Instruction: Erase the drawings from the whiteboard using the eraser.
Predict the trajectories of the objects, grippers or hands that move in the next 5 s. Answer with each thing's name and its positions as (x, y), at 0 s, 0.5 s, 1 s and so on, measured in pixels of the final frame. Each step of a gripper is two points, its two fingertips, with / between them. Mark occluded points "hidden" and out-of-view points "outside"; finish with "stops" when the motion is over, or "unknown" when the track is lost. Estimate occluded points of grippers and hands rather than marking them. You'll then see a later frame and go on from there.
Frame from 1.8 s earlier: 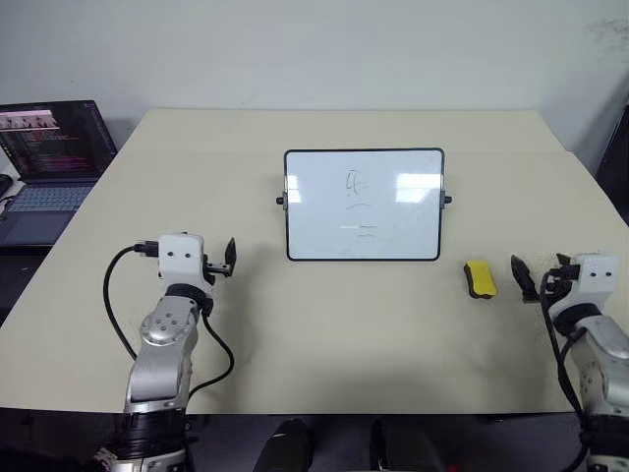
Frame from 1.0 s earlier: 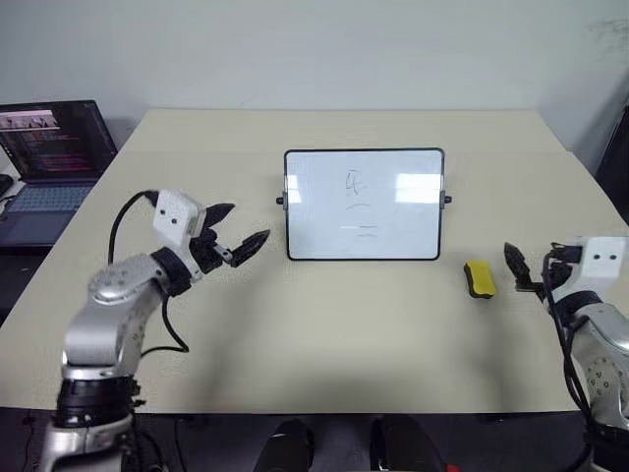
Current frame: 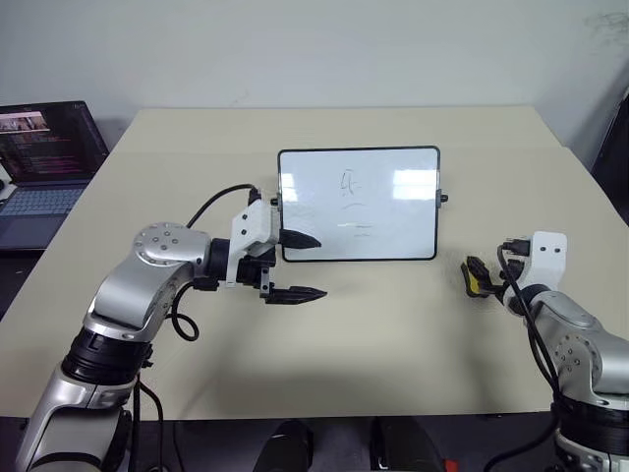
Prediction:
yellow and black eraser: (480, 279) (480, 279) (480, 279) (480, 279) (476, 269) (424, 225) (371, 176) (350, 170) (337, 184) (332, 188) (331, 188)
left gripper: (321, 245)/(327, 293) (318, 252)/(325, 298) (319, 254)/(326, 300) (320, 256)/(327, 302) (313, 254)/(323, 298) (291, 221)/(310, 258) (282, 205)/(307, 237) (287, 210)/(311, 243) stops
right gripper: (468, 257)/(507, 259) (464, 261)/(502, 262) (462, 263)/(496, 263) (465, 265)/(488, 265) (459, 256)/(484, 254) (404, 216)/(427, 209) (353, 172)/(373, 159) (335, 169)/(353, 155) (324, 184)/(341, 170) (319, 189)/(336, 175) (318, 189)/(335, 175)

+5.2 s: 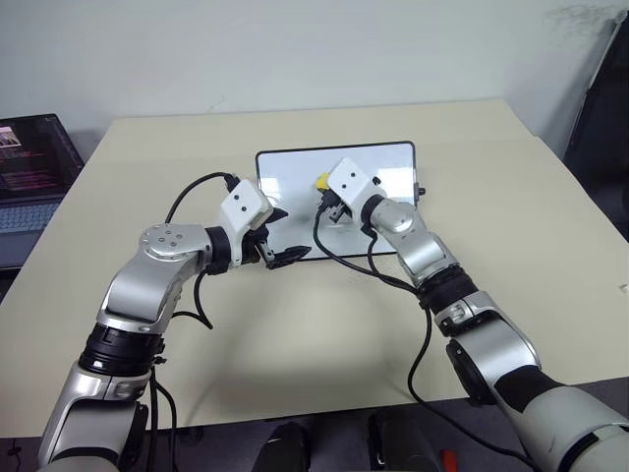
yellow and black eraser: (330, 188) (340, 177) (355, 165) (337, 197) (338, 183) (416, 176) (433, 198) (402, 206) (357, 186) (329, 213) (351, 187)
left gripper: (289, 214)/(313, 248) (289, 214)/(313, 248) (289, 214)/(313, 248) (289, 214)/(313, 248) (285, 217)/(310, 251) (244, 218)/(275, 244) (218, 222)/(253, 244) (215, 223)/(251, 246) (241, 221)/(272, 249) (245, 222)/(275, 252) (247, 223)/(277, 252)
right gripper: (317, 189)/(334, 175) (326, 177)/(343, 163) (341, 163)/(359, 151) (324, 198)/(340, 184) (321, 181)/(340, 168) (391, 166)/(415, 156) (410, 189)/(434, 179) (383, 198)/(403, 188) (342, 185)/(357, 171) (316, 213)/(328, 199) (337, 186)/(351, 171)

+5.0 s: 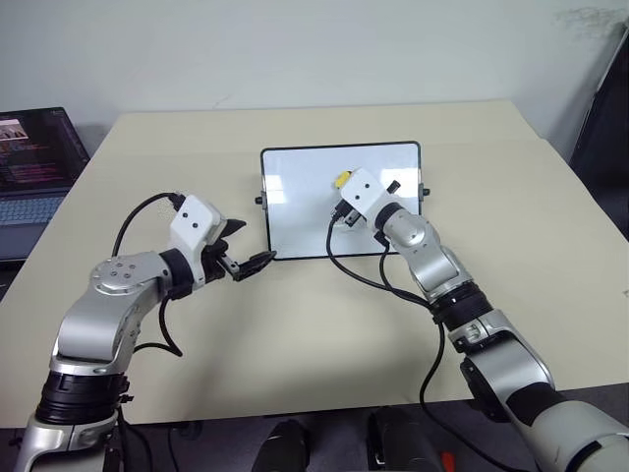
yellow and black eraser: (351, 187) (341, 211) (364, 208) (367, 206) (357, 188) (340, 186) (353, 192) (399, 238) (372, 202) (346, 226) (337, 235)
left gripper: (247, 223)/(277, 252) (249, 223)/(279, 253) (251, 225)/(280, 255) (252, 225)/(282, 254) (254, 225)/(284, 254) (255, 226)/(284, 255) (254, 231)/(283, 258) (251, 243)/(282, 269) stops
right gripper: (337, 186)/(351, 171) (328, 211)/(342, 198) (350, 208)/(365, 195) (353, 205)/(368, 192) (343, 187)/(359, 175) (323, 185)/(342, 172) (332, 190)/(352, 176) (381, 236)/(396, 222) (358, 202)/(369, 185) (333, 226)/(342, 210) (324, 236)/(331, 220)

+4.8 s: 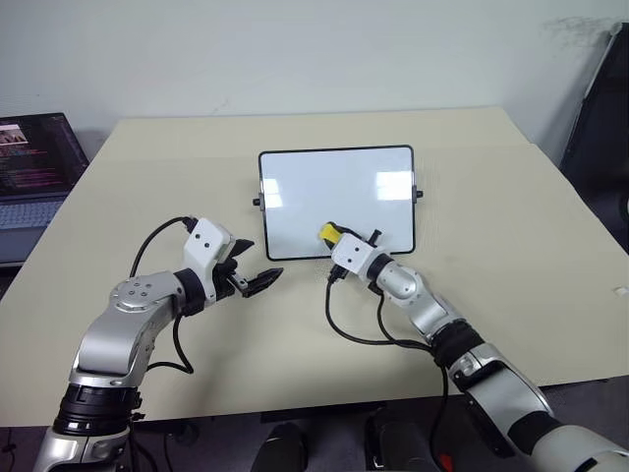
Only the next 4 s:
yellow and black eraser: (336, 237) (339, 233) (341, 229) (354, 210) (436, 243) (465, 258) (467, 260) (470, 263) (478, 265)
left gripper: (255, 243)/(284, 268) (256, 243)/(285, 269) (257, 243)/(285, 269) (259, 243)/(288, 269) (327, 239)/(342, 280) (364, 236)/(371, 283) (357, 245)/(366, 289) (348, 244)/(361, 287) (252, 243)/(292, 260)
right gripper: (323, 238)/(330, 221) (325, 234)/(333, 217) (328, 230)/(336, 213) (338, 206)/(350, 192) (420, 236)/(440, 229) (450, 247)/(474, 245) (452, 246)/(476, 245) (446, 250)/(486, 249) (433, 255)/(478, 248)

